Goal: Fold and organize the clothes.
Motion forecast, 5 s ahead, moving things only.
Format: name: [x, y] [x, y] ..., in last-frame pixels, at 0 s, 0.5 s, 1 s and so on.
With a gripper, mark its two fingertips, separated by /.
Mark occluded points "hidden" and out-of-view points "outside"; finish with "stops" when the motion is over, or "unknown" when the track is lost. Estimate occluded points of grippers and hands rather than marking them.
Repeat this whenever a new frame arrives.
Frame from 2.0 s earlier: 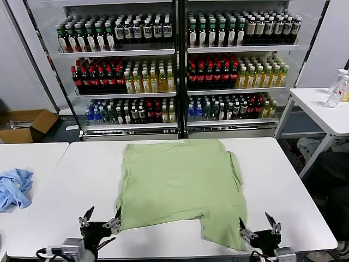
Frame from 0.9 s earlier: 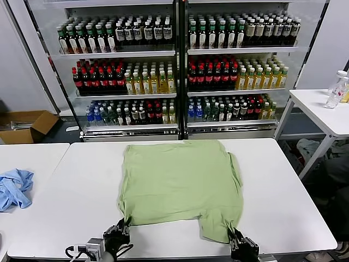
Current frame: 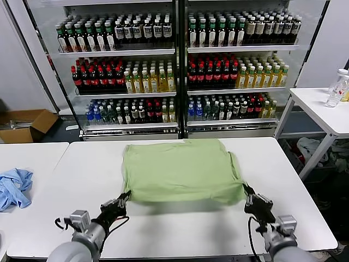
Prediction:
light green polo shirt: [183, 172] [182, 170] [182, 169] [181, 168] [181, 170] [186, 186] [187, 195] stops
robot's left gripper: [130, 186]/[131, 186] [132, 178]/[136, 178] [121, 183]/[136, 182] [123, 187]/[133, 186] [131, 192]/[133, 192] [124, 210]/[126, 210] [110, 201]/[122, 200] [113, 179]/[133, 179] [118, 170]/[135, 170] [125, 172]/[131, 172] [129, 170]/[130, 170]
robot's right gripper: [241, 176]/[240, 177] [235, 168]/[230, 169] [244, 178]/[228, 181] [236, 187]/[226, 188] [233, 193]/[231, 193] [247, 213]/[243, 214] [253, 187]/[236, 191] [234, 155]/[216, 158] [225, 149]/[210, 151] [215, 155]/[210, 155] [212, 147]/[211, 147]

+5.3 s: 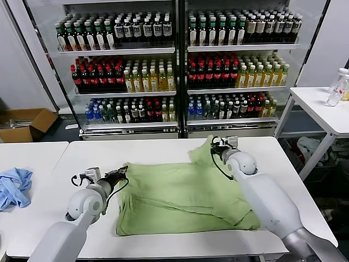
light green polo shirt: [188, 195] [189, 198] [191, 201] [192, 201] [193, 201] [193, 201] [193, 202] [192, 203] [191, 205] [190, 208] [190, 208]
robot's left gripper: [127, 165]/[128, 165] [126, 174]/[127, 174] [128, 183]/[129, 183] [130, 186]/[131, 186] [131, 187]/[132, 187] [131, 187]/[132, 187] [132, 188]/[133, 188] [135, 190]/[136, 190] [135, 190]/[139, 191] [122, 191]/[138, 191] [126, 204]/[139, 204]
robot's right gripper: [216, 143]/[215, 143] [234, 160]/[233, 160] [246, 174]/[242, 174] [234, 155]/[219, 153] [225, 154]/[217, 151] [220, 156]/[218, 155] [224, 154]/[223, 153] [238, 167]/[237, 166] [250, 190]/[245, 189] [261, 200]/[242, 198] [267, 202]/[244, 201]

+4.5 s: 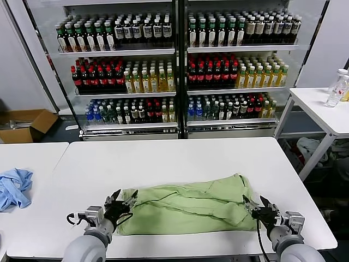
light green polo shirt: [190, 208] [190, 208] [179, 207] [153, 203] [134, 198] [148, 200] [157, 202] [157, 202] [157, 202] [159, 202] [138, 198]
robot's left gripper: [121, 192]/[139, 192] [126, 204]/[139, 204] [130, 205]/[132, 205] [83, 180]/[84, 180] [111, 169]/[112, 168] [161, 179]/[162, 178] [169, 182]/[178, 182] [125, 191]/[143, 189] [123, 198]/[137, 194] [136, 195]/[140, 192] [124, 185]/[125, 184]
robot's right gripper: [262, 200]/[242, 199] [267, 202]/[244, 200] [269, 197]/[246, 196] [267, 193]/[245, 192] [268, 192]/[245, 191] [268, 192]/[246, 191] [267, 192]/[245, 191] [264, 192]/[242, 191] [265, 194]/[243, 193] [268, 196]/[246, 195] [270, 194]/[248, 193]

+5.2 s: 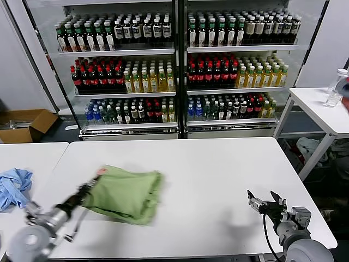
light green polo shirt: [124, 195] [99, 182] [119, 178] [159, 181] [164, 184] [165, 183] [167, 182] [177, 179] [187, 177] stops
robot's left gripper: [96, 175]/[97, 174] [75, 159]/[76, 158] [152, 166]/[153, 166] [186, 166]/[191, 166] [151, 163]/[167, 161] [115, 173]/[135, 169] [108, 178]/[128, 173] [110, 179]/[131, 175] [113, 180]/[136, 179] stops
robot's right gripper: [269, 193]/[247, 192] [268, 190]/[246, 189] [269, 187]/[247, 186] [265, 183]/[243, 182] [227, 177]/[207, 178] [198, 180]/[182, 182] [198, 178]/[193, 179] [221, 164]/[216, 165] [249, 160]/[231, 163] [262, 163]/[237, 167] [264, 165]/[239, 168]

